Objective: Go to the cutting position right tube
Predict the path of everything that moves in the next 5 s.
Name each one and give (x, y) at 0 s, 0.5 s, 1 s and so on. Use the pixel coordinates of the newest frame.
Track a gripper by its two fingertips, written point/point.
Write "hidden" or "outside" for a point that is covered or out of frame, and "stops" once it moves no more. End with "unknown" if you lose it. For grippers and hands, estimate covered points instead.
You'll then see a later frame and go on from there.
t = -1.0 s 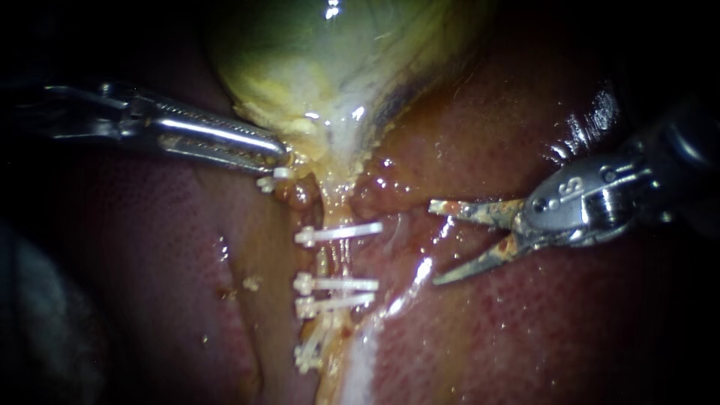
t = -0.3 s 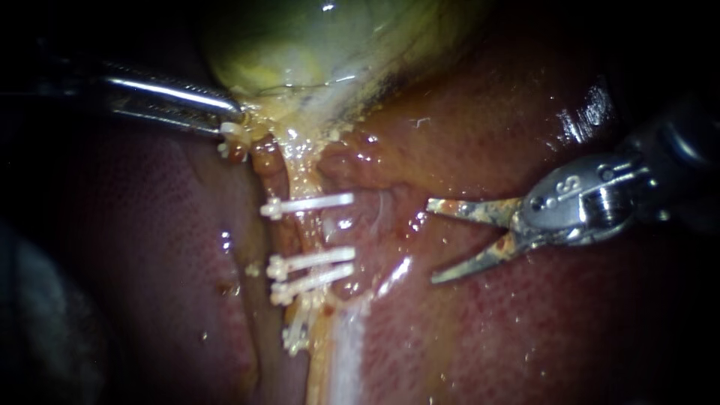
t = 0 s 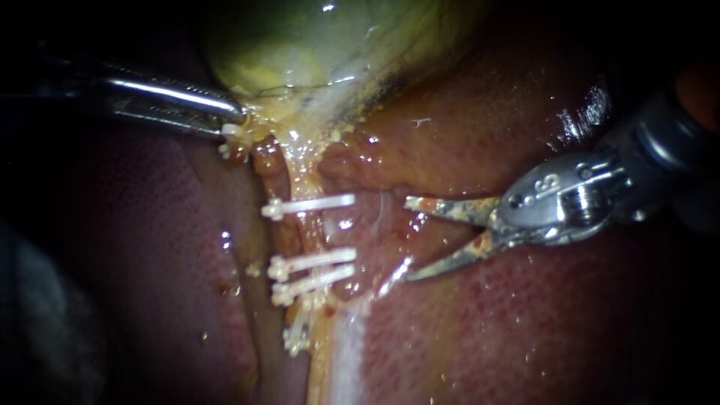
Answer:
tube with three white clips: (311, 234) (312, 236) (308, 236) (297, 237) (296, 238) (299, 239) (300, 239) (291, 238) (282, 237) stops
right gripper: (405, 201)/(406, 279) (364, 198)/(359, 268) (334, 215)/(314, 278) (318, 222)/(289, 282) (311, 226)/(280, 281) (310, 227)/(276, 279) (304, 227)/(268, 275) (276, 222)/(241, 262) (251, 217)/(216, 252) (238, 219)/(202, 250) (231, 224)/(199, 260)

